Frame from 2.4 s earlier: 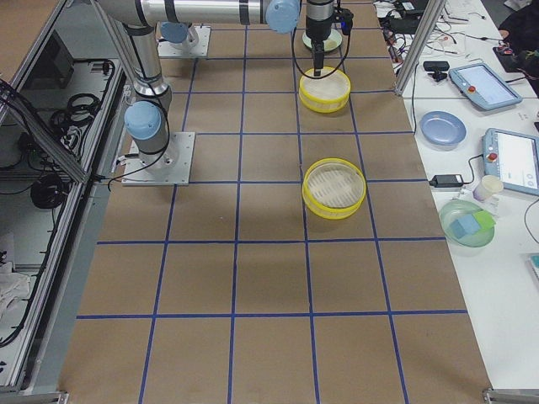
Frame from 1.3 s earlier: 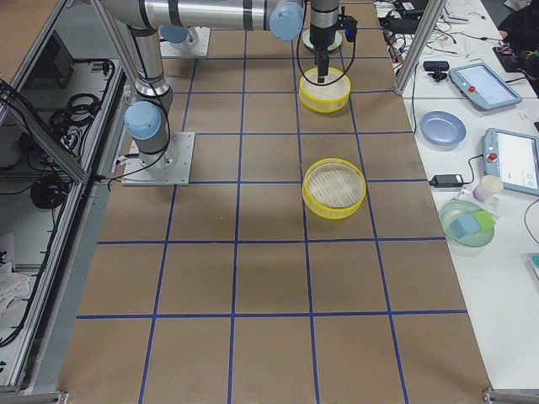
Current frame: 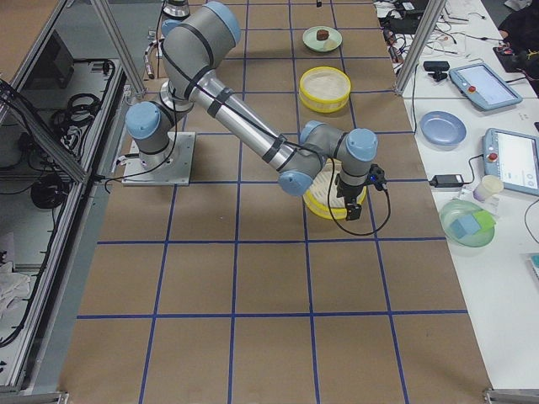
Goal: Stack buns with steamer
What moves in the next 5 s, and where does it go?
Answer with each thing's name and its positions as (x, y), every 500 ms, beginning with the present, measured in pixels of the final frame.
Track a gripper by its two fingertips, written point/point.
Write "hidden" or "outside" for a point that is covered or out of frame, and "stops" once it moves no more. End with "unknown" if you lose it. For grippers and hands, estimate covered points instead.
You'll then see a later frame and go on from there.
yellow steamer basket: (334, 188) (334, 188) (334, 188) (334, 188) (333, 189) (333, 170) (333, 145) (332, 117) (331, 103) (330, 95) (329, 86)
white bun: (328, 44) (328, 44) (328, 44) (330, 42) (334, 39) (338, 43) (342, 47) hidden hidden hidden hidden
right gripper: (353, 220)/(351, 210) (351, 221)/(350, 211) (350, 222)/(348, 213) (348, 222)/(347, 214) (346, 219)/(345, 215) (345, 197)/(344, 192) (344, 169)/(343, 164) (339, 138)/(339, 134) (336, 124)/(336, 120) (334, 115)/(334, 112) (332, 107)/(332, 104)
left gripper: outside outside outside (334, 42)/(331, 38) (336, 39)/(333, 35) (339, 42)/(337, 39) (343, 46)/(340, 43) outside outside outside outside

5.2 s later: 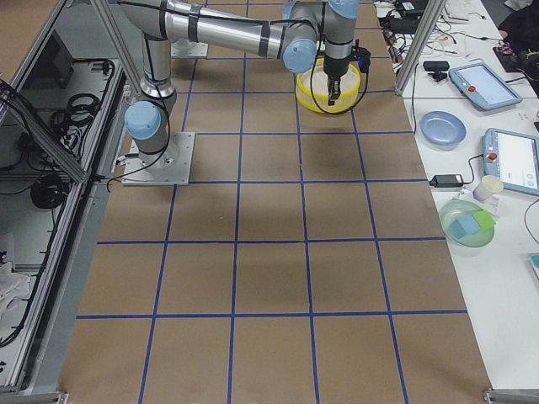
right gripper: (332, 104)/(332, 101) (330, 92)/(330, 88) (328, 88)/(328, 85) (327, 91)/(327, 88) (325, 94)/(325, 90) (325, 95)/(326, 90) (325, 94)/(326, 88) (325, 91)/(325, 84) (324, 88)/(324, 81) (318, 82)/(318, 76) (312, 77)/(312, 71)

